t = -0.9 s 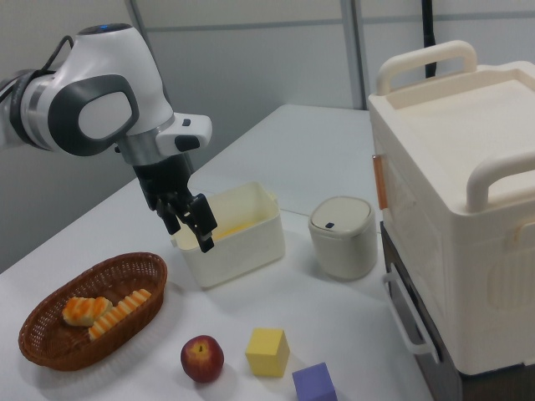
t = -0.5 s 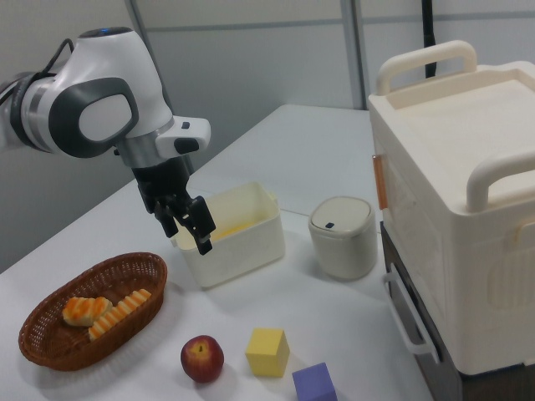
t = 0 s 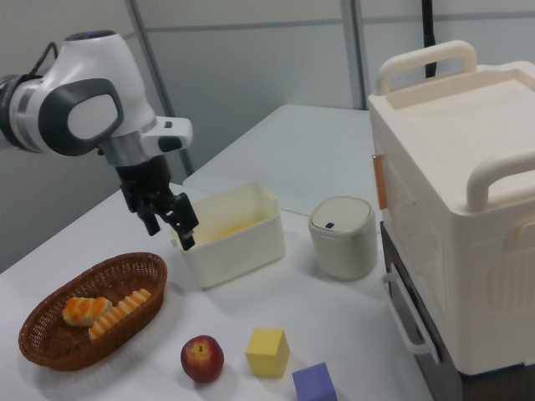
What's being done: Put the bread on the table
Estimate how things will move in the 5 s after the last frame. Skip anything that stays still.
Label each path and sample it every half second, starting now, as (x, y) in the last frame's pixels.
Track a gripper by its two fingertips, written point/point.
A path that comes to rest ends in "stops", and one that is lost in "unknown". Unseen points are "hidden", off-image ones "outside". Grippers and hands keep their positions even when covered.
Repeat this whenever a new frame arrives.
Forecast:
golden braided bread roll: (87, 311) (87, 311) (87, 311) (87, 311) (87, 311) (89, 309) (91, 308) (130, 300) (172, 291) (212, 289) (240, 320)
gripper: (188, 247)/(156, 235) (130, 245)/(102, 235) (88, 260)/(68, 249) (93, 275)/(83, 256) (85, 310)/(94, 287) (79, 324)/(91, 299) (91, 320)/(97, 305) (104, 297)/(107, 284) (159, 276)/(154, 265) (226, 297)/(210, 286) (249, 281)/(220, 265)

